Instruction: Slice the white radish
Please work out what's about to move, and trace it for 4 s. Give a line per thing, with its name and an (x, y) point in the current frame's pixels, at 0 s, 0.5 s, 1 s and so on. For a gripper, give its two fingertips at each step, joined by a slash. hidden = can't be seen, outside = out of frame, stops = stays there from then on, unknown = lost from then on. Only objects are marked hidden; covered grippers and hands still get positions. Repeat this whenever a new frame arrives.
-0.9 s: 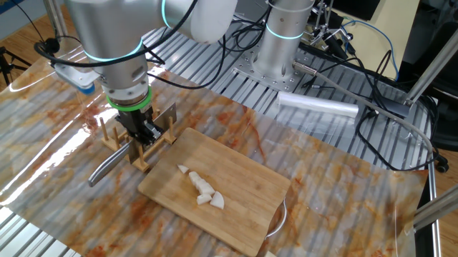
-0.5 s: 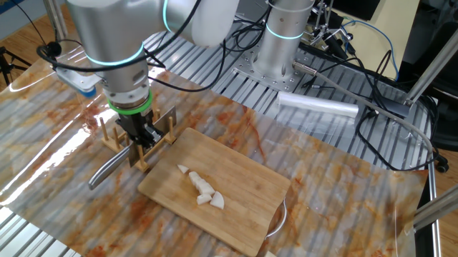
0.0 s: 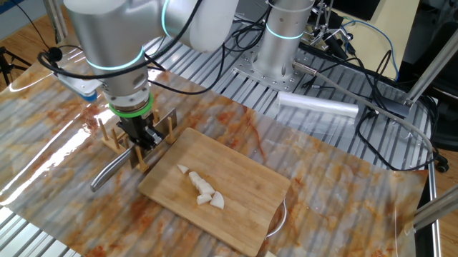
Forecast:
gripper: (147, 151)/(147, 150) (148, 151)/(147, 151) (150, 152)/(145, 149) (154, 147)/(143, 139) (156, 138)/(145, 130) (165, 132)/(153, 124) (181, 135)/(174, 131) (187, 149)/(187, 149) (187, 152)/(187, 152)

